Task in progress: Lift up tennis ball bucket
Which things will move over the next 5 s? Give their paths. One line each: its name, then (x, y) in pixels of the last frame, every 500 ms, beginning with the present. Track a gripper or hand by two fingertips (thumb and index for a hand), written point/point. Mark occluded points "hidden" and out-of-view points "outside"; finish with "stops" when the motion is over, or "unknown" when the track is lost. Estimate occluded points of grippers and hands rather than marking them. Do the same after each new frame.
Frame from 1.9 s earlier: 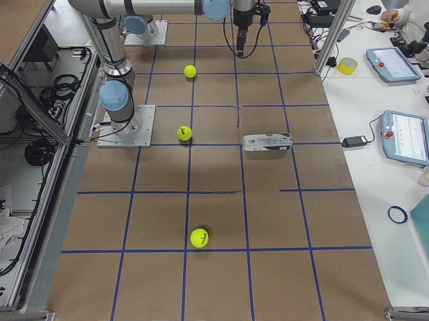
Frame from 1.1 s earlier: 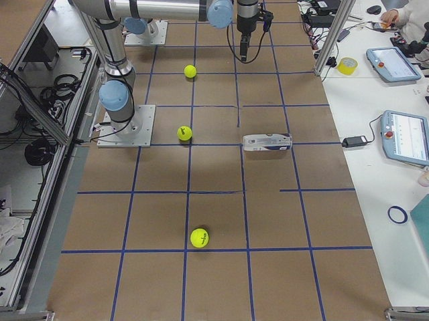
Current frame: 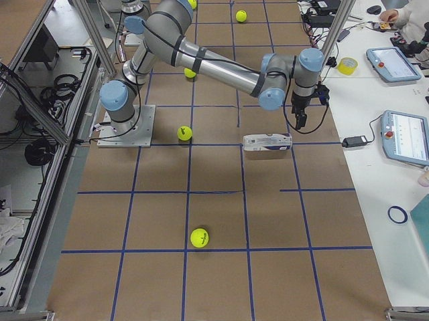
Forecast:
clear tennis ball can with white label: (267, 142) (267, 142) (267, 142) (267, 142) (267, 142) (266, 128) (266, 112) (261, 94) (257, 77) (253, 67) (250, 66)
robot's right gripper: (294, 113)/(297, 128) (292, 128)/(296, 143) (287, 133)/(291, 148) (283, 135)/(287, 150) (282, 136)/(286, 150) (285, 131)/(288, 143) (281, 103)/(287, 114) (269, 76)/(278, 85) (257, 59)/(270, 64) (249, 52)/(261, 53) (244, 52)/(256, 51)

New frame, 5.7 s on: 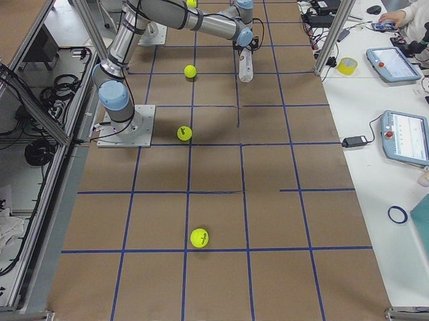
clear tennis ball can with white label: (246, 65) (244, 63) (242, 62) (240, 61) (240, 61) (240, 61) (240, 61) (240, 61) (240, 61) (242, 57) (246, 52)
person's hand: (385, 19)/(379, 21) (385, 21)/(376, 20) (384, 22)/(372, 18) (387, 23)/(375, 19) (398, 25)/(395, 27) (400, 24)/(395, 24) stops
robot's left gripper: outside outside outside outside outside (236, 4)/(237, 10) (243, 21)/(244, 27) (243, 39)/(243, 42) (245, 46)/(247, 45) (245, 48)/(247, 47) (248, 41)/(249, 41)
robot's right gripper: (239, 54)/(251, 53) (238, 51)/(250, 51) (237, 47)/(251, 48) (241, 46)/(256, 45) (256, 46)/(273, 46) (259, 45)/(277, 48) (248, 38)/(262, 47) (246, 33)/(253, 45) (247, 31)/(250, 45) (247, 34)/(248, 46) (247, 35)/(248, 47)

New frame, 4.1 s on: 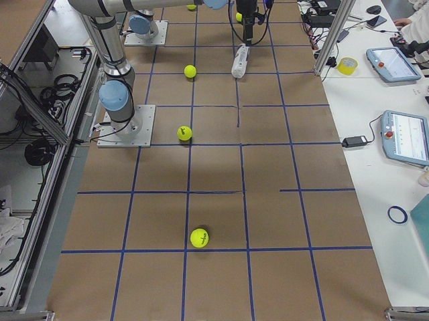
clear tennis ball can with white label: (240, 61) (243, 55) (246, 50) (251, 44) (255, 36) (258, 35) (259, 38) (261, 40) stops
robot's left gripper: (245, 47)/(248, 45) (246, 47)/(246, 47) (250, 36)/(251, 36) (259, 21)/(260, 21) (261, 17)/(261, 18) (262, 27)/(262, 28) (262, 32)/(262, 33) (264, 31)/(264, 34) (259, 16)/(259, 26) outside/(234, 7) outside

